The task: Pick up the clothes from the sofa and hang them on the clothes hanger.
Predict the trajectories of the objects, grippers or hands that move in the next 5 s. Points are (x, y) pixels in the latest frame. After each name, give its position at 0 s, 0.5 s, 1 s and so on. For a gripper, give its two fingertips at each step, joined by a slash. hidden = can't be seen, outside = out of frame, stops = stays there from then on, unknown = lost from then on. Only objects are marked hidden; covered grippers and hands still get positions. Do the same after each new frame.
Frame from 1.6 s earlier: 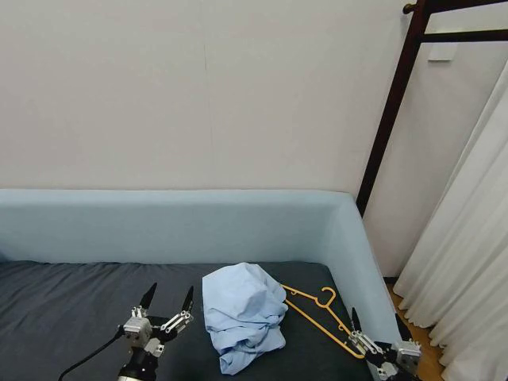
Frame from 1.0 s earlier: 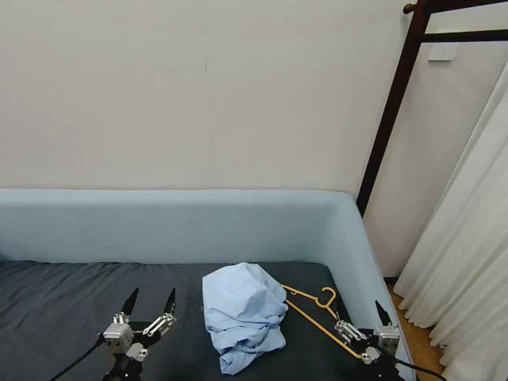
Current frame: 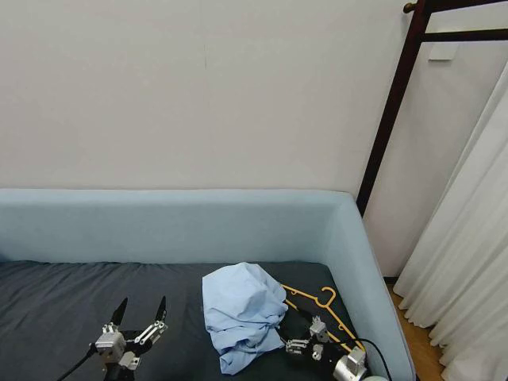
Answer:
light blue shirt: (243, 314) (243, 314) (243, 314) (247, 311) (260, 301) (271, 294) (295, 278) (306, 295) (298, 303) (289, 310) (283, 316)
robot's left gripper: (128, 302)/(163, 300) (127, 305)/(162, 301) (126, 306)/(161, 301) (124, 307)/(160, 301) (126, 307)/(161, 301) (126, 304)/(161, 299) (127, 302)/(161, 297) (127, 300)/(162, 295) (120, 303)/(155, 297) stops
robot's right gripper: (298, 311)/(278, 327) (286, 316)/(271, 331) (273, 319)/(267, 324) (274, 305)/(274, 305) (291, 245)/(290, 245) (301, 233)/(300, 233) (329, 171)/(329, 171) (293, 210)/(293, 210) (297, 218)/(296, 218) (325, 256)/(317, 257) (319, 307)/(296, 318)

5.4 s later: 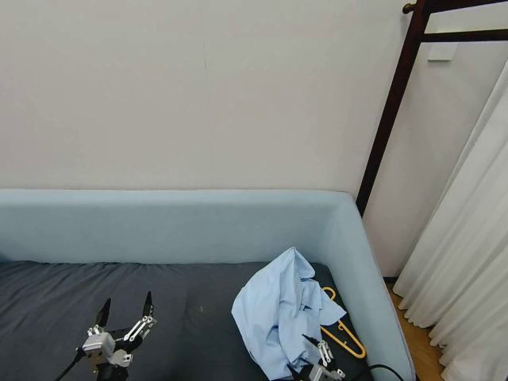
light blue shirt: (283, 316) (283, 316) (283, 316) (283, 316) (282, 316) (283, 302) (279, 280) (275, 268) (267, 296) (263, 315) (262, 313)
robot's left gripper: (112, 302)/(148, 295) (108, 302)/(145, 294) (107, 303)/(143, 295) (106, 303)/(143, 295) (105, 303)/(142, 295) (107, 302)/(144, 294) (105, 301)/(143, 293) (102, 302)/(140, 293) (105, 306)/(144, 297) (168, 282)/(195, 295) (211, 285)/(227, 307)
robot's right gripper: (305, 336)/(290, 362) (297, 360)/outside (292, 375)/outside (295, 367)/(295, 378) (292, 375)/(292, 375) (262, 318)/(262, 318) (284, 226)/(284, 226) (284, 180)/(284, 180) (288, 178)/(287, 178) (264, 237)/(264, 237) (259, 228)/(259, 228)

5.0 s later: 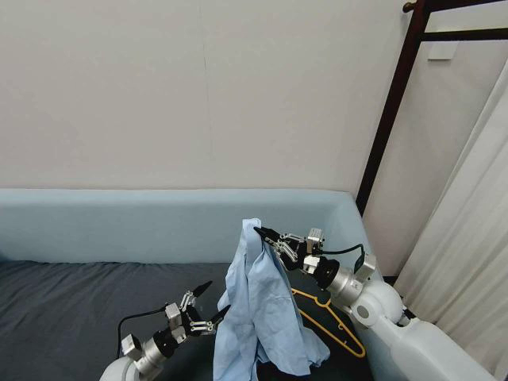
light blue shirt: (262, 313) (262, 313) (261, 317) (258, 296) (253, 263) (253, 316) (249, 316) (244, 316) (240, 316) (240, 315) (239, 312)
robot's left gripper: (211, 285)/(227, 307) (233, 282)/(241, 299) (230, 280)/(233, 284) (215, 255)/(215, 255) (187, 197)/(187, 197) (216, 260)/(217, 260) (210, 263)/(210, 263) (211, 259)/(211, 259) (211, 253)/(211, 253) stops
robot's right gripper: (259, 228)/(259, 228) (257, 229)/(257, 230) (256, 238)/(256, 238) (274, 224)/(274, 224) (271, 165)/(271, 165) (264, 265)/(259, 270) (286, 274)/(266, 285) (267, 313)/(242, 324) (252, 327)/(227, 333) (245, 325)/(234, 328) (246, 322)/(246, 322)

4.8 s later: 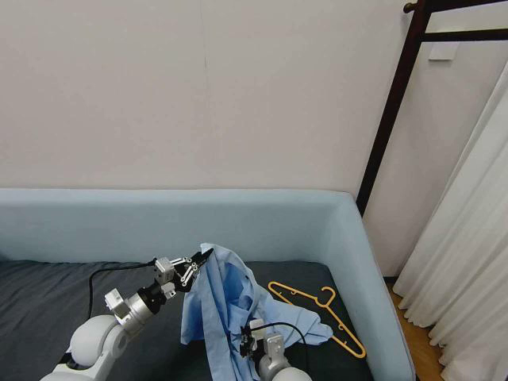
light blue shirt: (240, 314) (237, 308) (234, 273) (231, 239) (231, 255) (233, 279) (237, 289) (230, 310) (224, 319) stops
robot's left gripper: (210, 251)/(210, 251) (199, 236)/(199, 236) (171, 182)/(171, 182) (144, 113)/(144, 113) (177, 181)/(178, 181) (175, 186)/(175, 186) (174, 212)/(174, 213) (179, 238)/(179, 238) (176, 235)/(176, 235) stops
robot's right gripper: (244, 328)/(243, 328) (248, 284)/(248, 284) (296, 199)/(296, 199) (304, 127)/(304, 127) (292, 237)/(292, 237) (282, 186)/(282, 186) (273, 221)/(273, 221) (275, 258)/(274, 259) (311, 293)/(299, 301) (335, 305)/(314, 314) (342, 308)/(328, 313)

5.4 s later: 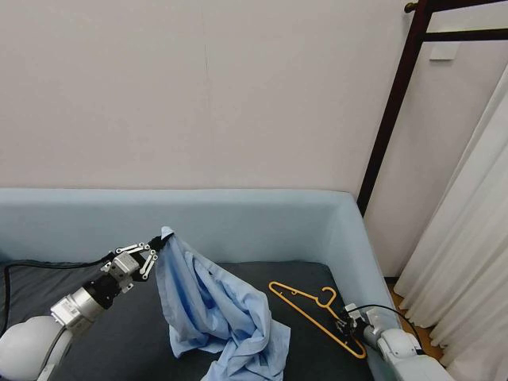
light blue shirt: (221, 318) (222, 318) (222, 317) (223, 316) (223, 315) (225, 317) (229, 320) (232, 319) (235, 319) stops
orange plastic hanger: (317, 314) (321, 302) (305, 283) (283, 284) (270, 295) (268, 291) (264, 285) (271, 283) (279, 281) (283, 279) (288, 277)
robot's left gripper: (171, 235)/(171, 235) (170, 233)/(171, 233) (175, 231)/(175, 231) (172, 227)/(172, 227) (177, 228)/(177, 228) (182, 233)/(182, 233) (210, 254)/(210, 254) (222, 264)/(222, 264) (203, 239)/(204, 239) (242, 274)/(242, 274) (234, 267)/(235, 268)
robot's right gripper: (340, 316)/(334, 318) (341, 318)/(340, 318) (333, 271)/(331, 272) (318, 284)/(317, 285) (301, 297)/(300, 298) (299, 294)/(298, 295) (290, 289)/(289, 290) (302, 278)/(301, 279) (317, 286)/(316, 287) (311, 279)/(310, 280) (310, 284)/(309, 285)

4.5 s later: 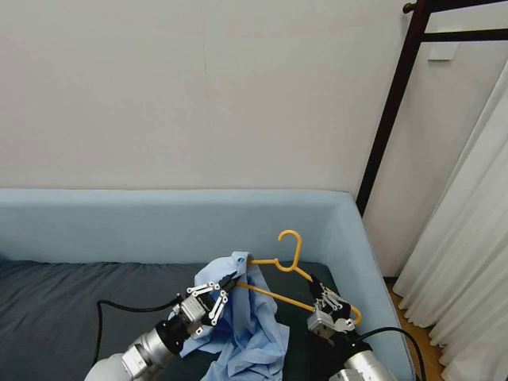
light blue shirt: (239, 323) (238, 321) (237, 321) (236, 322) (236, 319) (237, 309) (236, 303) (231, 302) (226, 303) (218, 306) (218, 306)
orange plastic hanger: (283, 279) (288, 277) (286, 277) (274, 282) (270, 279) (277, 267) (282, 259) (281, 258) (272, 257) (259, 254) (258, 253)
robot's left gripper: (242, 274)/(242, 274) (234, 267)/(235, 268) (229, 262)/(229, 263) (229, 259)/(229, 259) (242, 267)/(242, 267) (257, 294)/(257, 294) (244, 298)/(244, 299) (241, 299)/(243, 302) (203, 279)/(213, 302) (180, 237)/(187, 276) (195, 247)/(192, 282)
robot's right gripper: (311, 279)/(310, 280) (310, 284)/(309, 285) (323, 268)/(323, 269) (307, 271)/(306, 272) (295, 278)/(294, 279) (303, 265)/(302, 266) (319, 258)/(317, 259) (319, 258)/(317, 259) (313, 254)/(312, 255) (295, 253)/(294, 254) (284, 250)/(283, 251)

